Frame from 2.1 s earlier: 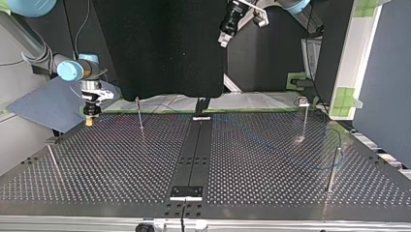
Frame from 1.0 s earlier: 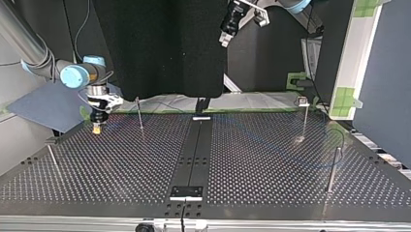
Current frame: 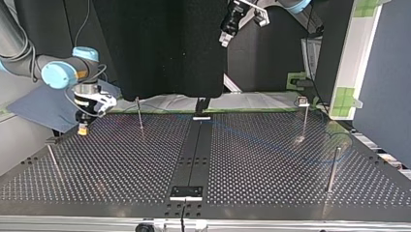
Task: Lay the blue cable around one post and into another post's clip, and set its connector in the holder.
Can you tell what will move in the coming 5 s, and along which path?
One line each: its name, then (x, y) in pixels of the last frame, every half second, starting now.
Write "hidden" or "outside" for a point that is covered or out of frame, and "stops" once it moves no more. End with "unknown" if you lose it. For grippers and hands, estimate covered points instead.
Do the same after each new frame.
blue cable: (231, 129) (227, 129) (223, 128) (221, 127) stops
robot's left gripper: (223, 43) (223, 43) (224, 43) (225, 44) (225, 44) (225, 44) (225, 45) (229, 49) stops
robot's right gripper: (86, 128) (75, 126) (62, 124) (52, 124) (46, 125) (45, 130) (43, 130) (50, 129) (54, 130) (54, 132) (50, 133)

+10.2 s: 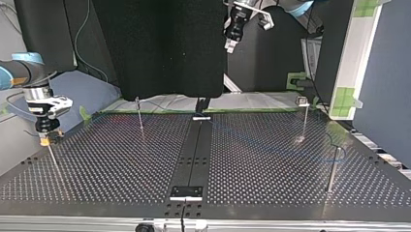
robot's right gripper: (51, 138) (49, 138) (48, 138) (47, 137) (44, 137) (38, 136) (34, 130) (24, 124) (33, 119) (58, 114) (85, 114)

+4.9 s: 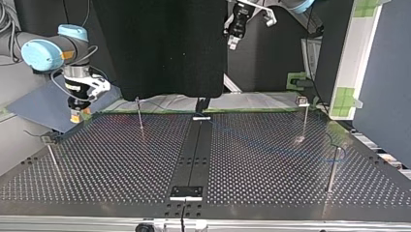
robot's left gripper: (231, 46) (236, 57) (242, 63) (245, 64) (252, 66) stops
robot's right gripper: (81, 115) (105, 108) (132, 95) (153, 87) (169, 78) (182, 68) (173, 70) (175, 66) (176, 62) stops

